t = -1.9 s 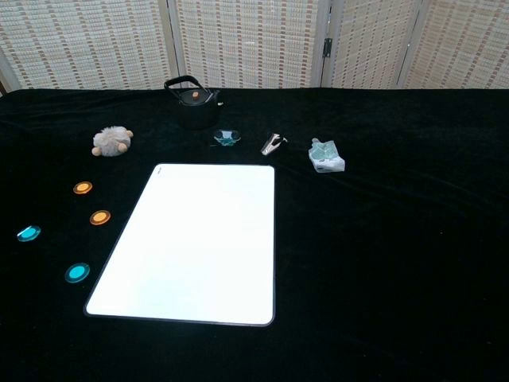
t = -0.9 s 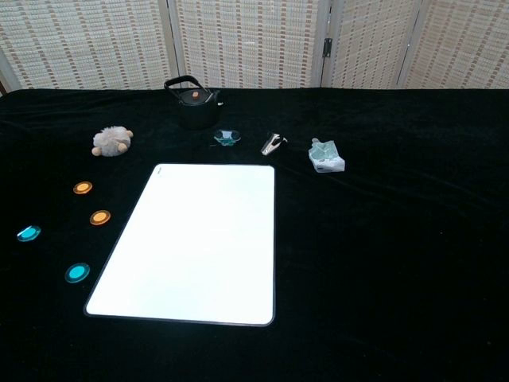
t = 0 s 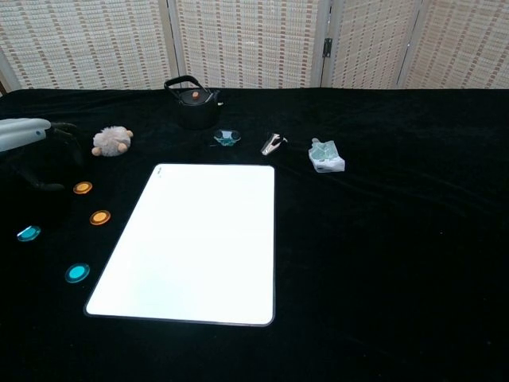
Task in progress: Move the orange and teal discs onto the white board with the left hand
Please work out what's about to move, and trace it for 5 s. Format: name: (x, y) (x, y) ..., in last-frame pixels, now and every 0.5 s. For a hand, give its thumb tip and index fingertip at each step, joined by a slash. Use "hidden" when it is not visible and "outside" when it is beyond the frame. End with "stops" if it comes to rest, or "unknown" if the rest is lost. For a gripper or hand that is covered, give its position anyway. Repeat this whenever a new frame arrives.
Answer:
orange disc: (83, 188) (83, 188) (83, 188) (83, 186) (100, 176) (153, 176) (172, 194) stops
five-fingered robot hand: (63, 187)/(81, 164) (76, 192)/(89, 177) (81, 196)/(93, 179) (83, 194)/(91, 180) (99, 184)/(110, 170) (150, 183)/(164, 169) (153, 197)/(172, 178) (109, 210)/(127, 195) (100, 223)/(120, 203) (96, 226)/(113, 210) (97, 226)/(111, 212)

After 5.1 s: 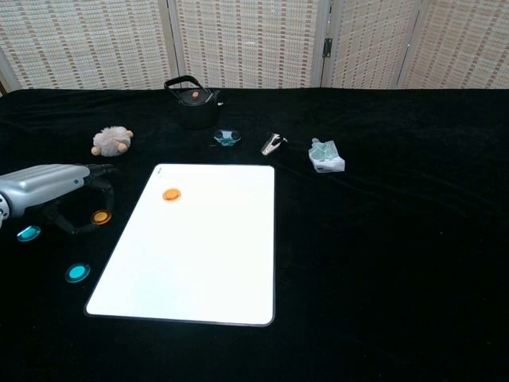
orange disc: (101, 216) (135, 187) (188, 181) (200, 187) (206, 196) stops
teal disc: (29, 233) (29, 233) (29, 233) (29, 233) (29, 233) (29, 233) (29, 233) (29, 233) (28, 233) (35, 230) (80, 209)
five-fingered robot hand: (98, 226)/(111, 212) (133, 197)/(146, 183) (184, 191)/(197, 178) (196, 197)/(209, 185) (175, 191)/(194, 171) (103, 190)/(119, 172) (43, 222)/(62, 203) (25, 240)/(43, 222) (26, 244)/(41, 226) (35, 238)/(46, 223) (79, 219)/(93, 204)

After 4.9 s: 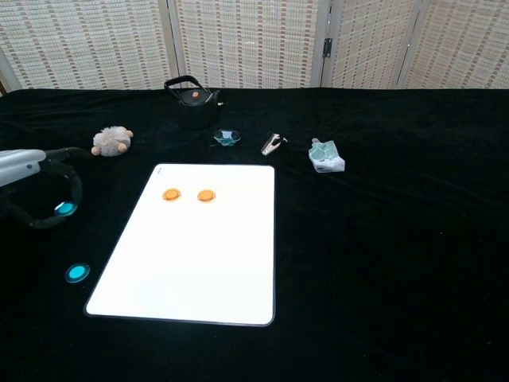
teal disc: (65, 208) (142, 210) (152, 224) (158, 232) stops
teal disc: (77, 273) (77, 273) (77, 273) (77, 273) (77, 273) (77, 273) (77, 273) (78, 272) (88, 249) (132, 219) (184, 225)
five-fingered robot hand: (64, 218)/(77, 203) (138, 221)/(154, 206) (146, 230)/(170, 205) (128, 233)/(156, 204) (65, 247)/(90, 224) (47, 276)/(78, 248) (62, 283)/(90, 257) (70, 285)/(92, 263) (83, 262)/(102, 243) (128, 231)/(146, 215) (179, 236)/(196, 222)

